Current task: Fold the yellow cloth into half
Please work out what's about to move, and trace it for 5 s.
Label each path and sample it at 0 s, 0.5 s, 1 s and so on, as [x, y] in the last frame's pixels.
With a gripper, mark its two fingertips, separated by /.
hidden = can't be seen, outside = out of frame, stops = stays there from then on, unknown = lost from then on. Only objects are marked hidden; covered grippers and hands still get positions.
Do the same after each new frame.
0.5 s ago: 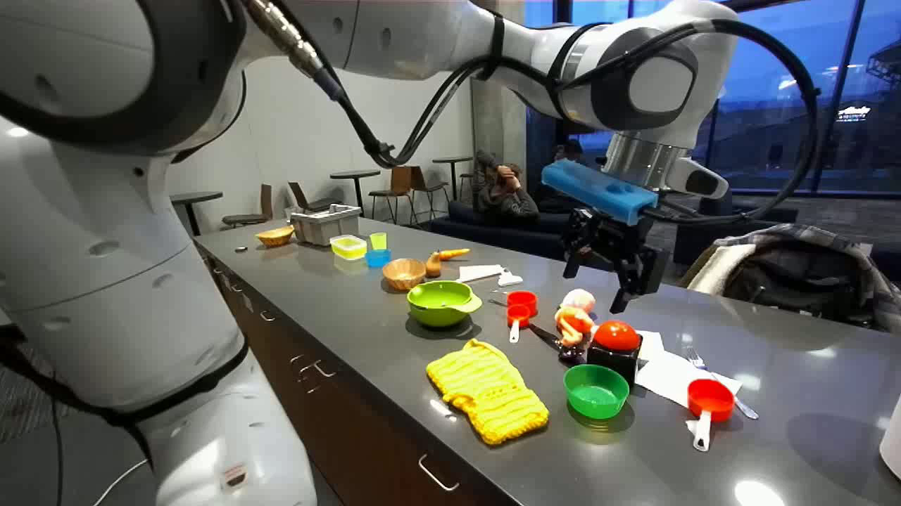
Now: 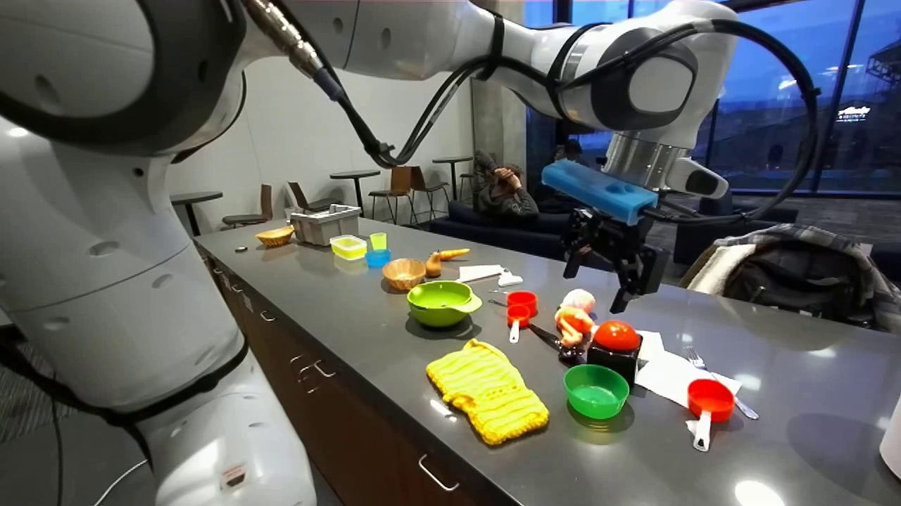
gripper: [616, 312]/[571, 280] [601, 333]/[559, 301] [584, 381]/[551, 349] [590, 388]/[557, 357] [570, 392]/[541, 360] [540, 406]/[517, 371] [519, 427]/[501, 390] [512, 441]/[494, 403] [509, 439]/[500, 419] [501, 419]/[499, 416] [490, 381]/[488, 379]

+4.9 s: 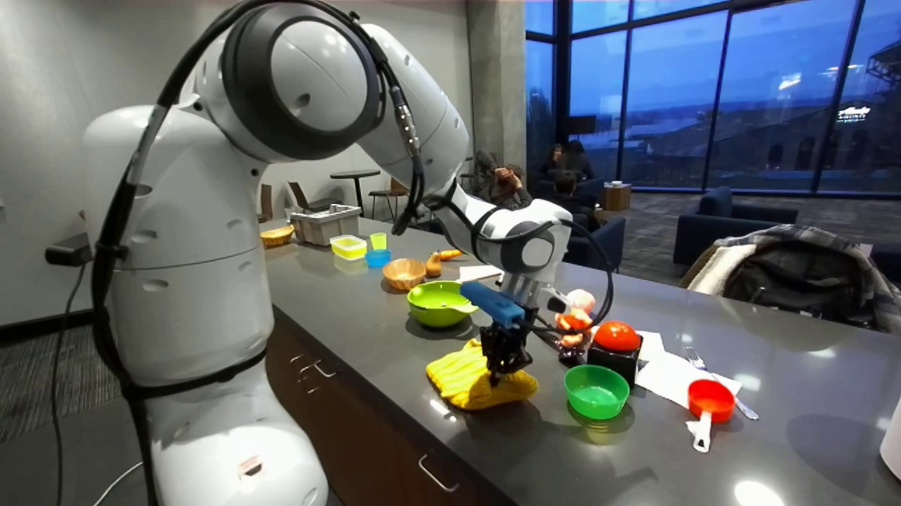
yellow knitted cloth: [480, 377] [475, 370] [471, 364] [468, 367] stops
gripper: [493, 387]/[490, 385] [473, 347]/[470, 346] [459, 341]/[456, 339] [450, 351]/[448, 349] [439, 358]/[436, 357] [437, 357]/[435, 356] [443, 355]/[431, 347] [461, 346]/[434, 333] [483, 324]/[453, 315] [495, 324]/[465, 314] [505, 333]/[477, 321]

